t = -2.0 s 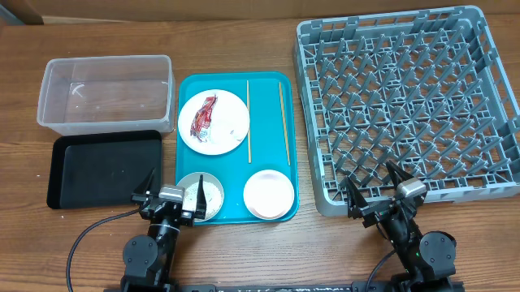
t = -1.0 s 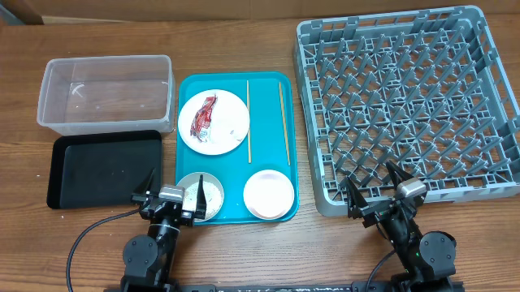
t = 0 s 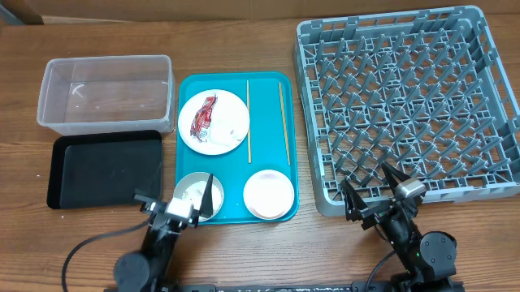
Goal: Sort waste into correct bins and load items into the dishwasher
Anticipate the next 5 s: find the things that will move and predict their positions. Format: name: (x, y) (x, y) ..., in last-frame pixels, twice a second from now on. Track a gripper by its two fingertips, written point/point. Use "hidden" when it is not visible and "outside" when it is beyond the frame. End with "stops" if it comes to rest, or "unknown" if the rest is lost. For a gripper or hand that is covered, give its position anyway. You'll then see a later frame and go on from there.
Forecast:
white cup: (269, 193) (269, 193) (269, 193) (269, 193) (269, 193) (259, 150) (253, 136) (247, 132) (243, 129) (241, 127) (336, 134)
robot's left gripper: (164, 158)/(211, 174) (158, 134)/(209, 159) (188, 121)/(230, 135) (238, 170)/(264, 180) (257, 192)/(261, 194) (244, 154)/(244, 154) (235, 128)/(235, 128) (236, 126)/(236, 126) (236, 126)/(236, 126) (235, 126)/(237, 128) (228, 129)/(239, 129)
robot's right gripper: (345, 180)/(382, 163) (374, 162)/(421, 151) (343, 129)/(385, 120) (336, 131)/(374, 128) (336, 131)/(374, 128) (336, 132)/(374, 129) (306, 125)/(322, 111) (251, 155)/(249, 131) (244, 148)/(244, 125) (245, 143)/(246, 125) (335, 144)/(360, 148)

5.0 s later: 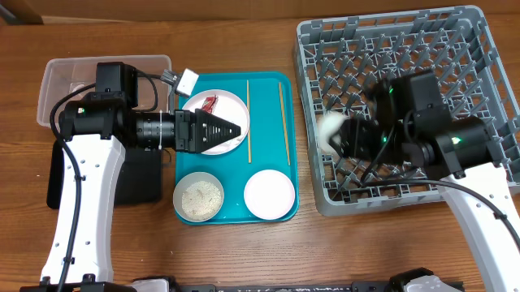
white cup: (336, 134) hidden (342, 180) stops
crumpled white napkin: (223, 131) (223, 131) (223, 131) hidden hidden hidden (145, 105) (141, 101) stops
red wrapper: (203, 118) (203, 118) (203, 118) hidden hidden (203, 118) (203, 118) (203, 118) (203, 117) (181, 113) (137, 105)
robot's left gripper: (228, 129)/(239, 129) (225, 128)/(239, 128) (210, 127)/(233, 125) (207, 125)/(240, 128) (223, 139)/(224, 140) (176, 92)/(177, 92) (137, 104)/(167, 94) (191, 107)/(220, 109) (205, 128)/(205, 128) (166, 94)/(167, 93) (120, 115)/(145, 103)
robot's right gripper: (335, 144)/(360, 148) (340, 173)/(371, 182) (325, 141)/(366, 153) (316, 121)/(354, 127) (316, 127)/(354, 134) (316, 127)/(354, 134) (316, 127)/(354, 134) (316, 130)/(354, 137) stops

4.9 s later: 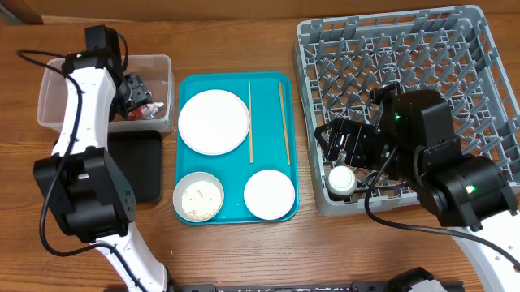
grey bowl: (199, 196) (199, 196) (199, 196) (199, 196) (199, 196) (198, 197) (183, 185) (160, 163) (141, 146) (140, 146) (137, 148)
white rice: (201, 199) (201, 199) (201, 199) (201, 199) (201, 199) (200, 200) (182, 193) (153, 179) (131, 171) (131, 177) (128, 176)
robot's left gripper: (116, 115)/(143, 102) (149, 101)/(177, 93) (178, 126)/(203, 125) (156, 147)/(187, 145) (192, 189)/(218, 188) (214, 195)/(228, 193) (218, 195)/(218, 195) (186, 146)/(186, 146) (145, 136)/(145, 136) (129, 135)/(129, 135) (131, 138)/(131, 138)
robot's right gripper: (317, 133)/(355, 140) (317, 132)/(356, 140) (313, 131)/(352, 140) (337, 119)/(380, 129) stops

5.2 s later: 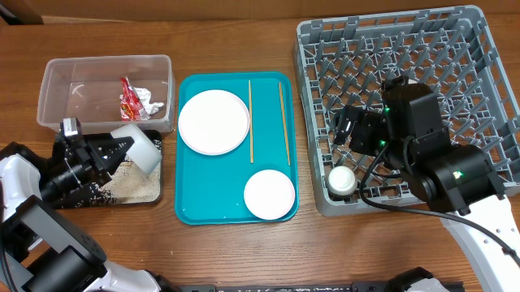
grey bowl: (136, 148) (133, 148) (142, 151) (149, 158) (192, 170) (206, 178) stops
robot's left gripper: (132, 139)/(132, 139) (128, 139)/(128, 139) (140, 143)/(140, 143) (153, 147)/(153, 147) (217, 166)/(217, 166) (219, 179)/(230, 180) (196, 149)/(243, 149) (168, 134)/(223, 136) (117, 111)/(176, 114) (115, 165)/(170, 166) (130, 172)/(177, 171)

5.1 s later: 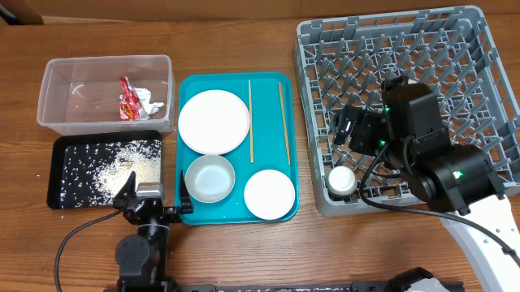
wooden chopstick: (250, 122) (250, 122) (250, 122) (250, 122) (250, 122) (250, 122) (250, 122) (264, 104) (287, 76) (307, 67) (316, 79)
robot's right gripper: (337, 118)/(379, 129) (337, 118)/(380, 129) (330, 110)/(372, 121) (287, 148)/(315, 146) (251, 140)/(269, 137) (255, 147)/(269, 146) (249, 148)/(264, 145) (260, 147)/(261, 147) (267, 133)/(267, 133) (331, 98)/(331, 98) (314, 118)/(339, 113)

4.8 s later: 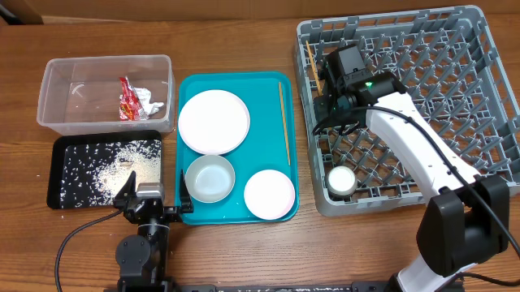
robot's right gripper: (325, 114)/(329, 113) (291, 118)/(308, 113) (275, 136)/(287, 132) (275, 137)/(287, 134) (275, 137)/(286, 134) (273, 134)/(285, 132) (273, 137)/(285, 135) (269, 138)/(281, 135) (277, 131)/(291, 128) (273, 138)/(280, 137) (278, 127)/(290, 124)

